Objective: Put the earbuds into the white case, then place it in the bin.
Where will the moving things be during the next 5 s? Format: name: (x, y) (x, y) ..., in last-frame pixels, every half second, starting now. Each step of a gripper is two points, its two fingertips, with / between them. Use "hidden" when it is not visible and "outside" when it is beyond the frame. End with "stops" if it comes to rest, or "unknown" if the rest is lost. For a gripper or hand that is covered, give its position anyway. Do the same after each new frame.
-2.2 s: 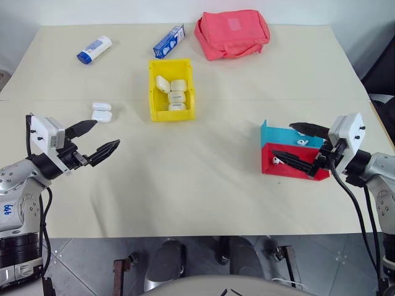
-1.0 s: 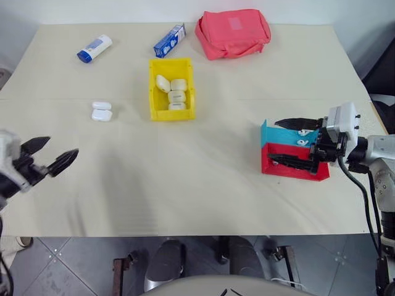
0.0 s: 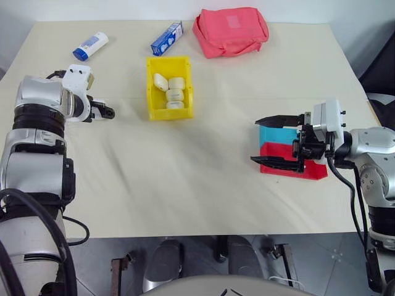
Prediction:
white earbud charging case: (101, 112) (101, 112) (101, 112) (102, 110) (102, 106) (116, 113) (165, 132) (203, 144) (203, 161) (206, 159) (225, 149)
red and blue tray: (293, 152) (293, 152) (293, 152) (293, 152) (293, 152) (293, 152) (297, 153) (300, 155) stops
left gripper: (94, 111)/(114, 115) (91, 113)/(114, 116) (90, 115)/(115, 117) (92, 114)/(115, 116) (92, 110)/(113, 113) (108, 114)/(125, 123) (161, 127)/(169, 146) (200, 136)/(202, 157) (201, 152)/(198, 173) (204, 151)/(202, 171) (225, 140)/(226, 163)
right gripper: (255, 122)/(250, 158) (257, 124)/(252, 160) (259, 123)/(253, 158) (260, 122)/(254, 157) (264, 121)/(257, 156) (270, 121)/(262, 156) (277, 128)/(266, 162) (283, 135)/(268, 169) (289, 138)/(271, 171) stops

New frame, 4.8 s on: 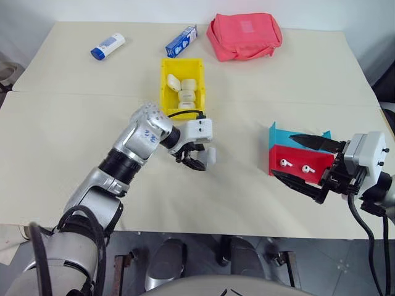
white earbud charging case: (207, 158) (252, 136) (247, 138) (240, 151) (244, 157) (246, 165) (246, 165) (246, 164) (245, 163) (248, 160) (248, 160)
left gripper: (206, 150)/(206, 170) (254, 125)/(257, 153) (248, 130)/(252, 157) (241, 141)/(244, 170) (244, 146)/(247, 176) (247, 152)/(249, 183) (247, 152)/(249, 183) (247, 152)/(249, 183) (246, 151)/(249, 181) (248, 149)/(251, 179) (249, 149)/(252, 179)
right gripper: (288, 137)/(271, 170) (293, 133)/(277, 170) (314, 152)/(296, 183) (327, 163)/(312, 192) (320, 159)/(311, 181) (310, 158)/(304, 176) (306, 160)/(299, 177) (305, 159)/(299, 174) (303, 163)/(299, 167) (313, 158)/(309, 168) (321, 166)/(317, 176)

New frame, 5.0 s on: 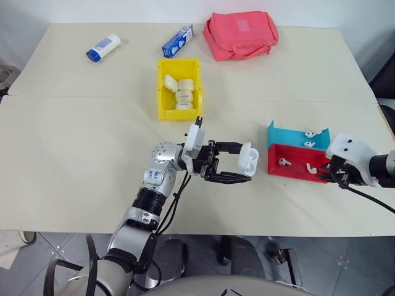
white earbud: (312, 169) (309, 168) (305, 166) (304, 166) (295, 170) stops
right gripper: (321, 166)/(317, 176) (315, 170)/(310, 179) (305, 168)/(302, 178) (313, 168)/(309, 177) (301, 166)/(298, 175) (300, 165)/(296, 174) (305, 156)/(300, 164) (291, 168)/(288, 175) (294, 171)/(291, 179) (305, 162)/(301, 170) (294, 162)/(289, 170)

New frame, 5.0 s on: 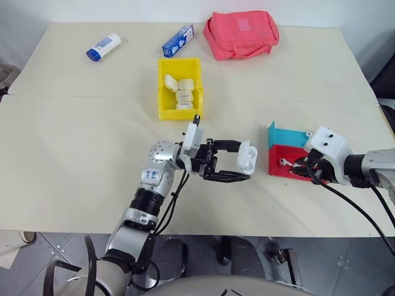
right gripper: (294, 162)/(289, 170) (288, 168)/(283, 176) (300, 171)/(296, 179) (307, 167)/(303, 175) (311, 162)/(306, 173) (313, 160)/(307, 174) (310, 156)/(304, 175) (305, 156)/(300, 174) (301, 156)/(297, 173) stops

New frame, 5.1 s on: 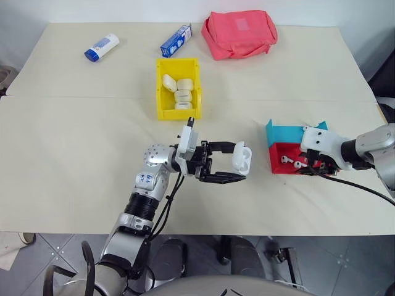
white earbud charging case: (242, 158) (243, 157) (245, 155) (248, 148) (248, 146) (249, 144) (246, 144) (243, 143) (244, 148) (245, 153) (245, 153)
white earbud: (300, 165) (295, 153) (288, 139) (279, 128) (268, 127) (256, 126) (252, 128) (248, 128) (250, 135) (252, 141) (254, 142)
left gripper: (243, 148)/(246, 178) (244, 147)/(247, 176) (246, 145)/(249, 173) (249, 139)/(251, 166) (249, 137)/(252, 165) (250, 135)/(254, 163) (247, 134)/(251, 163) (244, 133)/(247, 162) (245, 138)/(247, 167) (246, 143)/(248, 172) (247, 143)/(247, 172)
right gripper: (301, 158)/(296, 171) (294, 147)/(290, 158) (286, 132)/(281, 143) (276, 121)/(271, 132) (265, 121)/(260, 131) (254, 121)/(249, 130) (251, 122)/(246, 131) (247, 123)/(242, 132) (248, 130)/(244, 139) (250, 135)/(246, 145) (252, 136)/(248, 146)

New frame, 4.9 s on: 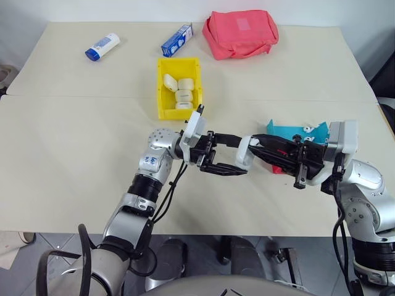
white earbud charging case: (245, 153) (244, 152) (242, 151) (241, 150) (239, 148) (236, 144) (234, 141) (235, 136) (240, 134) (242, 134) (243, 138)
white earbud: (254, 142) (253, 142) (250, 141) (248, 140) (246, 139) (243, 138) (240, 136) (240, 131) (245, 129) (247, 128) (248, 132)
left gripper: (247, 143)/(248, 172) (246, 142)/(246, 171) (244, 142)/(245, 170) (242, 141)/(244, 168) (240, 140)/(242, 166) (238, 136)/(240, 162) (236, 133)/(238, 159) (236, 128)/(239, 154) (240, 125)/(244, 153) (242, 125)/(246, 153) (243, 129)/(249, 158)
right gripper: (252, 136)/(248, 146) (251, 136)/(247, 146) (248, 135)/(244, 146) (245, 135)/(242, 145) (245, 133)/(241, 145) (245, 131)/(241, 145) (246, 128)/(241, 144) (307, 136)/(297, 150) (382, 167)/(364, 176) (380, 152)/(362, 163) (351, 123)/(330, 142)

